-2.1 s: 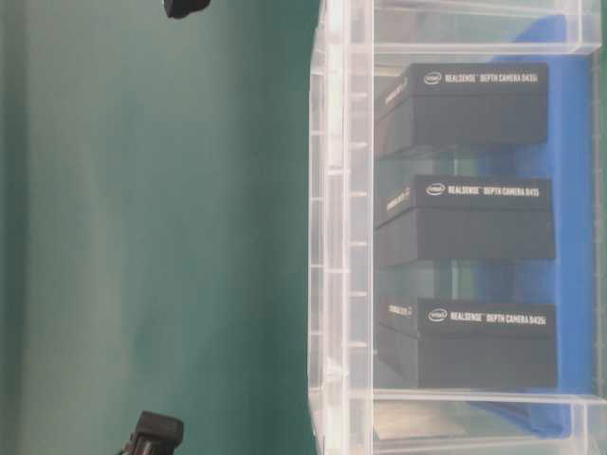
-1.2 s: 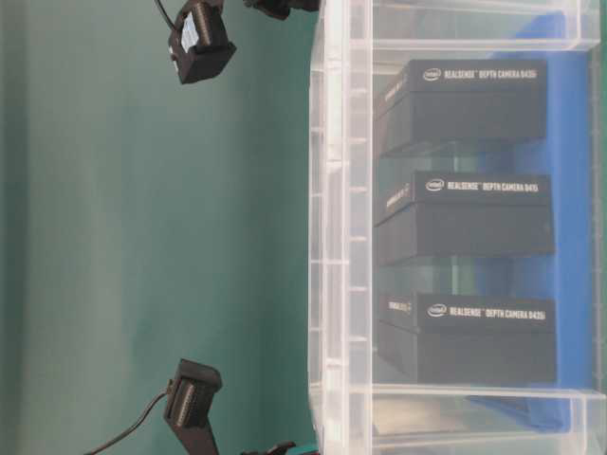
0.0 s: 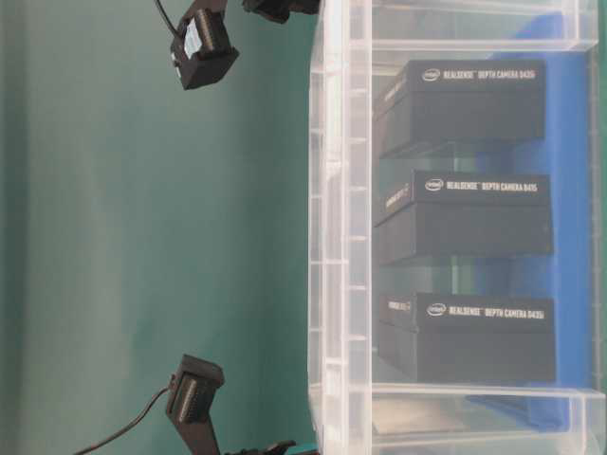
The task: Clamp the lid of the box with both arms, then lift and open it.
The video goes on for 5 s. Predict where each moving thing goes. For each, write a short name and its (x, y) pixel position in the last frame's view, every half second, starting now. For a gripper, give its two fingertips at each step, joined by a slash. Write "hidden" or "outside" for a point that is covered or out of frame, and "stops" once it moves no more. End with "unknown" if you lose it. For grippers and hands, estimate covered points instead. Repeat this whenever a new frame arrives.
clear plastic lid: (337, 224) (316, 223) (285, 223) (263, 225) (251, 224) (246, 222) (235, 221) (214, 224) (205, 226) (220, 227) (261, 226)
left gripper: (327, 446)/(345, 453) (309, 443)/(320, 449) (283, 443)/(292, 450) outside outside outside outside outside outside outside outside
right gripper: (325, 9)/(345, 5) (313, 9)/(325, 6) (280, 9)/(290, 6) (254, 8)/(264, 6) (245, 7)/(255, 4) outside outside outside outside outside outside

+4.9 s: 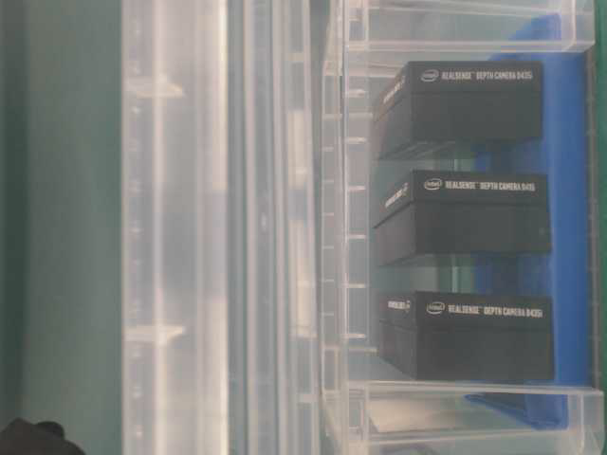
clear plastic lid: (233, 227) (396, 226) (551, 226) (587, 226) (603, 227) stops
left gripper: outside outside outside outside outside outside outside outside (69, 433)/(82, 443) (59, 413)/(74, 423) (146, 427)/(162, 436)
right gripper: outside outside outside outside outside outside outside outside (75, 9)/(84, 2) (102, 37)/(114, 29) (185, 33)/(198, 24)

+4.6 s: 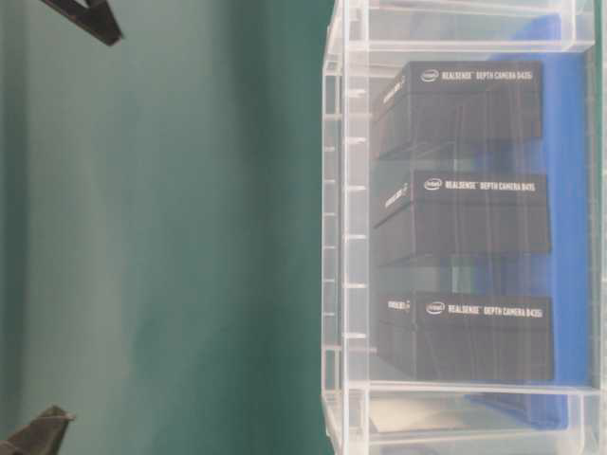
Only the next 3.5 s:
left gripper: (56, 408)/(72, 417) (171, 432)/(187, 442) (232, 449)/(245, 453) (230, 449)/(243, 453) stops
right gripper: (110, 45)/(122, 36) (206, 29)/(219, 21) (258, 14)/(272, 6) stops

